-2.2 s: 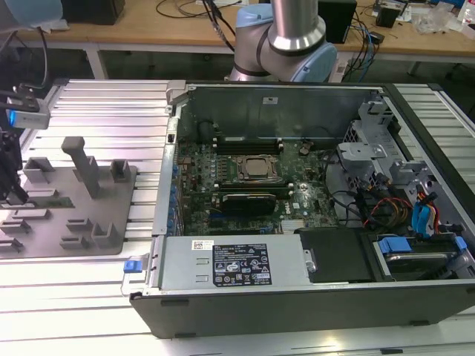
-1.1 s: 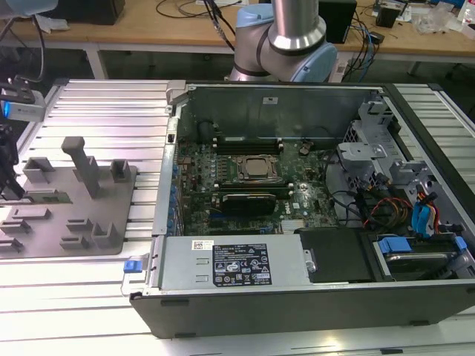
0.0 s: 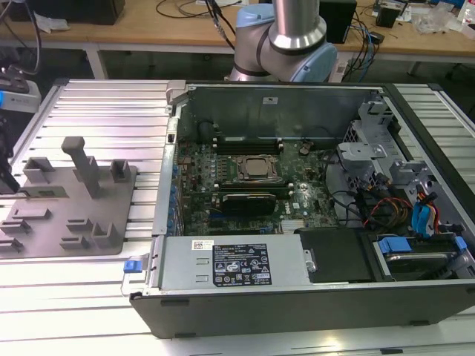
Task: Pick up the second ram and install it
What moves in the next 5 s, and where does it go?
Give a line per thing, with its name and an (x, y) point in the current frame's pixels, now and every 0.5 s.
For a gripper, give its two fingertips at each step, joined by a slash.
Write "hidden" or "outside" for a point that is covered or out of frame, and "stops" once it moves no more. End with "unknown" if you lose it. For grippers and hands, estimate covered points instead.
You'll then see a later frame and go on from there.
green RAM stick: (27, 192) (22, 187) (17, 180) (11, 172) (6, 166) (3, 160) (2, 155) (1, 150) (0, 145) (0, 142) (0, 140)
gripper: (10, 204)/(10, 204) (7, 201)/(7, 201) (1, 193)/(1, 193) outside outside outside outside outside outside outside outside

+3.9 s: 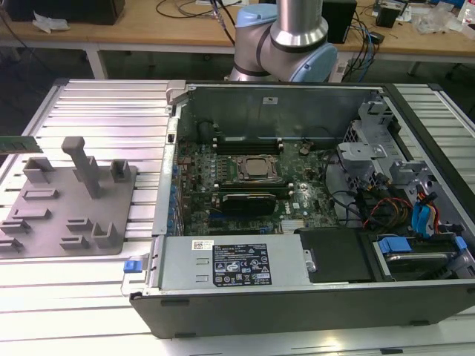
green RAM stick: (0, 145) (0, 143) (0, 140) (0, 138) (1, 136) (7, 136) (17, 136) (32, 136) (51, 136) (70, 136) (88, 136)
gripper: outside outside outside outside outside outside (7, 147)/(7, 147) (26, 147)/(26, 147) (45, 147)/(45, 147) (61, 147)/(61, 147) (80, 146)/(80, 146)

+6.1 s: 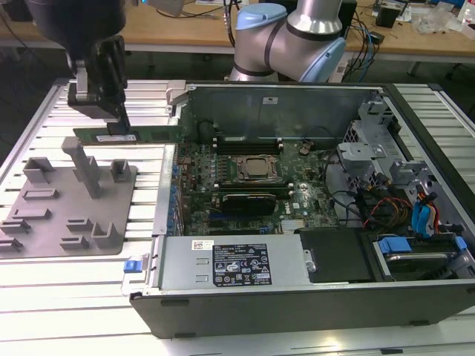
green RAM stick: (128, 135) (151, 135) (171, 135) (184, 135) (196, 135) (202, 135) (212, 135) (227, 135) (239, 135) (249, 135) (258, 136)
gripper: (123, 146)/(123, 146) (145, 145)/(145, 145) (164, 145)/(164, 145) (178, 145)/(178, 145) (192, 145)/(192, 145) (198, 145)/(198, 145) (200, 145)/(200, 145) (218, 144)/(218, 144) (231, 144)/(231, 144) (242, 144)/(242, 144) (250, 144)/(250, 144)

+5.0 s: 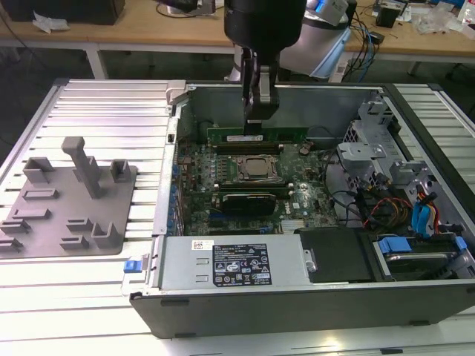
green RAM stick: (258, 136) (257, 134) (256, 133) (256, 132) (254, 136) (252, 143) (251, 147) (252, 153) (254, 159) stops
gripper: (250, 144)/(250, 144) (251, 141)/(251, 141) (249, 140)/(249, 140) (248, 139)/(248, 139) (247, 143)/(247, 143) (245, 150)/(245, 150) (244, 154)/(244, 154) (243, 161)/(243, 161) (246, 166)/(246, 166) stops

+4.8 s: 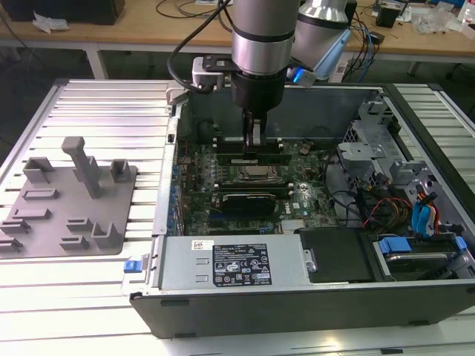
green RAM stick: (254, 159) (254, 159) (254, 161) (254, 164) (253, 167) (253, 169) (252, 171) (252, 175) (253, 177) stops
gripper: (246, 167)/(246, 167) (246, 167)/(246, 167) (246, 168)/(246, 168) (246, 173)/(246, 173) (246, 174)/(246, 174) (245, 175)/(245, 175) (245, 178)/(245, 178) (245, 183)/(245, 183) (246, 184)/(246, 184) stops

